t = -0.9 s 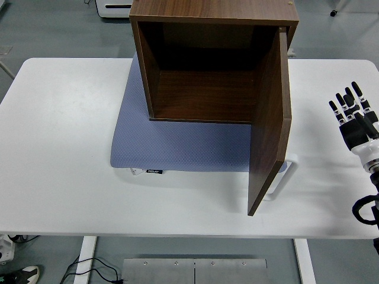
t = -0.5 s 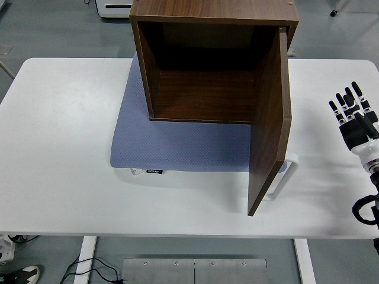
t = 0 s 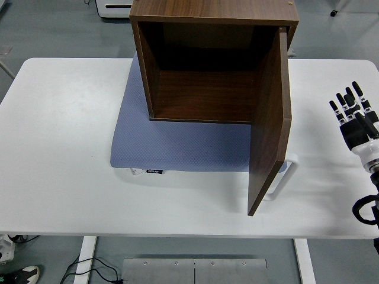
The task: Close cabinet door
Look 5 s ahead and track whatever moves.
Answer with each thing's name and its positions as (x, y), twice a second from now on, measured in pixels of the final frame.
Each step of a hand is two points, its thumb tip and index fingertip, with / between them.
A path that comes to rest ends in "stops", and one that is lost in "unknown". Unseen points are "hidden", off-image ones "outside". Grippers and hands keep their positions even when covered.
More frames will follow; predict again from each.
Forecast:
wooden cabinet door with white handle: (269, 118) (269, 118) (269, 118) (269, 118) (269, 118) (269, 118) (269, 118) (265, 117) (246, 112) (223, 99) (212, 85)
black and white robot hand: (346, 95)/(354, 82) (347, 95)/(355, 82) (351, 95)/(359, 82) (358, 99)/(366, 83) (368, 121)/(375, 99) (347, 154)/(352, 120) (313, 167)/(308, 129) (287, 162)/(279, 124) (264, 158)/(260, 121) (238, 149)/(234, 113) (214, 136)/(210, 101)

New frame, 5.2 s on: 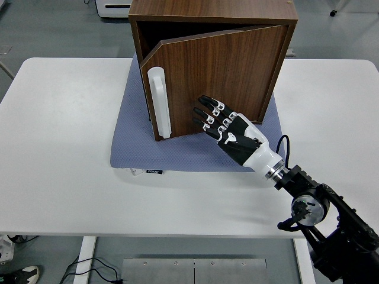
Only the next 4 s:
wooden cabinet door with white handle: (211, 80) (212, 73) (214, 67) (225, 62) stops
brown wooden cabinet: (212, 59) (212, 59) (213, 57) (222, 54) stops
black and white robot hand: (206, 131)/(202, 96) (204, 113)/(201, 81) (206, 87)/(212, 69) (213, 77)/(216, 50) (213, 96)/(211, 64) (244, 114)/(240, 82) (290, 117)/(290, 86) (323, 108)/(326, 81) (338, 102)/(343, 82)

